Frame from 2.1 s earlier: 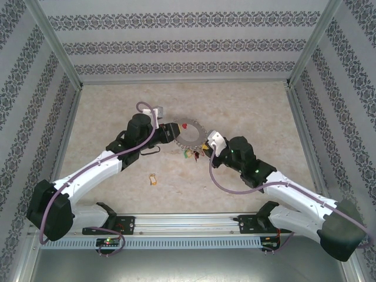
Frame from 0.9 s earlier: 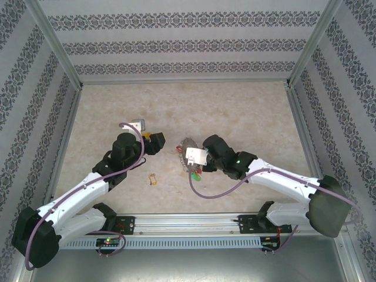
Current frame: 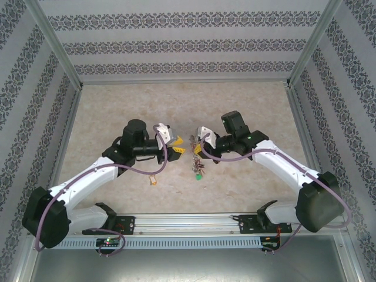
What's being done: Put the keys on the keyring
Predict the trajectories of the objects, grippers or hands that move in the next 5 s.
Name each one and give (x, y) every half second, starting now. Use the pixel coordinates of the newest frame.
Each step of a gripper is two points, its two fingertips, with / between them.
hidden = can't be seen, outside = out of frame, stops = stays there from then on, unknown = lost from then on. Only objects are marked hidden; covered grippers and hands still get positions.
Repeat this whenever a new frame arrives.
robot's left gripper: (183, 143)/(185, 151) (187, 147)/(188, 153) (190, 148)/(191, 155) (193, 149)/(193, 153) (192, 151)/(192, 154) (193, 152)/(193, 153) (196, 148)/(196, 148) (196, 146)/(196, 146) (196, 146)/(196, 147) (195, 147)/(195, 152) (194, 148)/(194, 153)

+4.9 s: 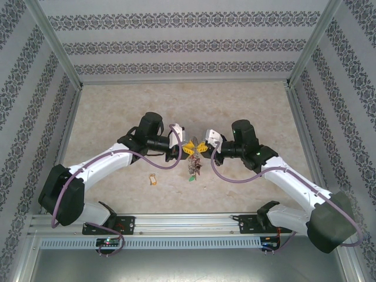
large metal keyring disc with tagged keys: (194, 156) (194, 155) (194, 156) (193, 156) (194, 155) (192, 151) (180, 131) (168, 118) (159, 116) (158, 116) (158, 120)
robot's left gripper: (194, 148)/(194, 153) (194, 149)/(194, 153) (194, 148)/(194, 152) (194, 149)/(194, 151) (194, 150)/(194, 150) (193, 147)/(193, 148) (182, 128)/(182, 128) (168, 112)/(168, 112) (158, 107)/(158, 107) stops
robot's right gripper: (197, 150)/(197, 149) (196, 150)/(196, 149) (196, 151)/(196, 150) (196, 150)/(196, 150) (196, 150)/(196, 150) (197, 149)/(198, 145) (187, 166)/(188, 162) (155, 176)/(157, 172) (144, 177)/(147, 173) (151, 178)/(153, 174) (186, 179)/(187, 176)

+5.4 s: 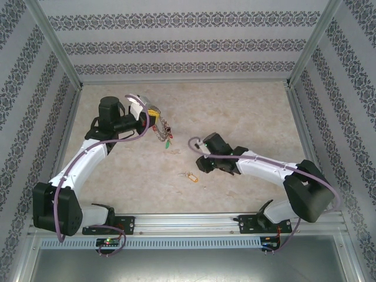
large metal keyring disc with tagged keys: (157, 123) (156, 129) (156, 130) (156, 130) stops
robot's left gripper: (159, 115)/(159, 115) (157, 122)/(157, 122) (156, 122)/(156, 123) (156, 123)/(156, 123) stops
robot's right gripper: (199, 164)/(203, 162) (188, 174)/(193, 174) (189, 173)/(195, 173) (189, 173)/(194, 172) (191, 173)/(193, 173) (197, 167)/(197, 167) (201, 166)/(202, 166) (199, 163)/(204, 163) (199, 165)/(203, 166) stops

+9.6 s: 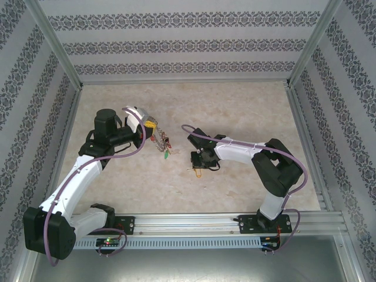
large metal keyring disc with tagged keys: (156, 133) (156, 133) (175, 148) (180, 152) (176, 149) (173, 146) stops
key with yellow tag: (196, 172) (196, 172) (200, 165) (203, 167) (205, 173) (206, 178) (205, 173) (206, 176) (208, 179) stops
robot's left gripper: (156, 126)/(156, 126) (156, 126)/(156, 126) (174, 142)/(174, 142) (179, 145)/(179, 146) (173, 142)/(173, 142) stops
robot's right gripper: (197, 165)/(199, 165) (197, 164)/(198, 164) (199, 150)/(199, 149) (200, 160)/(201, 160) (207, 173)/(208, 173) (206, 172)/(208, 172) (206, 169)/(207, 169) (203, 170)/(204, 170) (204, 173)/(205, 173) stops

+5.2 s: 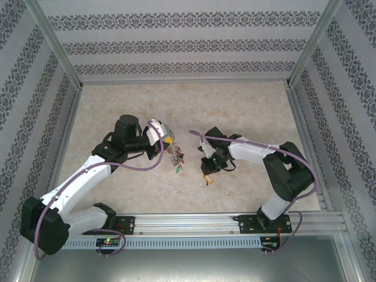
large metal keyring disc with tagged keys: (173, 146) (174, 148) (178, 153) (188, 157) (191, 157) (191, 156) stops
key with yellow tag: (208, 179) (208, 172) (209, 155) (204, 155) (197, 154) stops
robot's left gripper: (172, 141)/(172, 141) (172, 141)/(172, 141) (179, 146)/(179, 147) (189, 153)/(190, 153) (192, 151)/(192, 152) (192, 151)/(192, 152) (192, 149)/(192, 150) stops
robot's right gripper: (204, 173)/(205, 172) (204, 168)/(205, 168) (209, 152)/(209, 152) (205, 152)/(205, 151) (197, 150)/(197, 149) (193, 149)/(193, 148) (195, 145)/(196, 145) (198, 145)/(198, 145) (196, 147)/(197, 146) (195, 149)/(196, 147) (194, 149)/(195, 149)

